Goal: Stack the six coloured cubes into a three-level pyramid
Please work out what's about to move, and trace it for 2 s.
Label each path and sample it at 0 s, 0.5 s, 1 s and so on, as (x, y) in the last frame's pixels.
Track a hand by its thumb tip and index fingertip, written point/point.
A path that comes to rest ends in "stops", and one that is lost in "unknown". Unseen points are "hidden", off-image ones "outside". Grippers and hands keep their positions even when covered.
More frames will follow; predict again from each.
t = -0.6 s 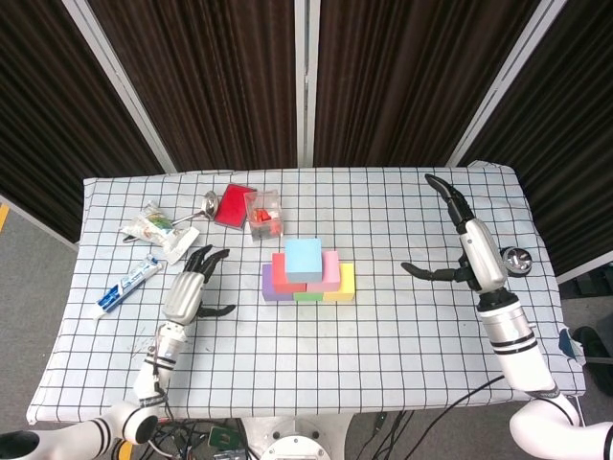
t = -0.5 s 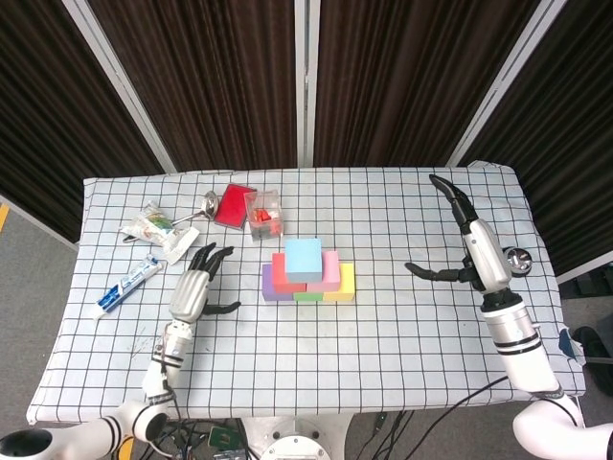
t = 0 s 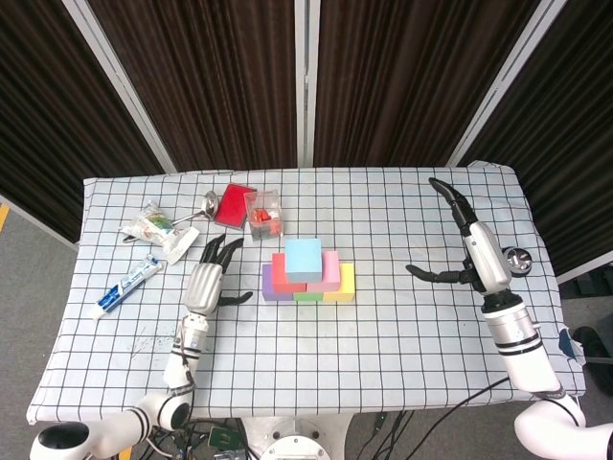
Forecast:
left robot hand: (252, 293)/(243, 240) (258, 289)/(250, 236) (262, 288)/(255, 236) (247, 283)/(237, 230) (235, 279)/(222, 226)
right robot hand: (406, 266)/(429, 179) (409, 265)/(432, 180) (410, 265)/(433, 181) (416, 268)/(438, 183) (420, 269)/(443, 185)

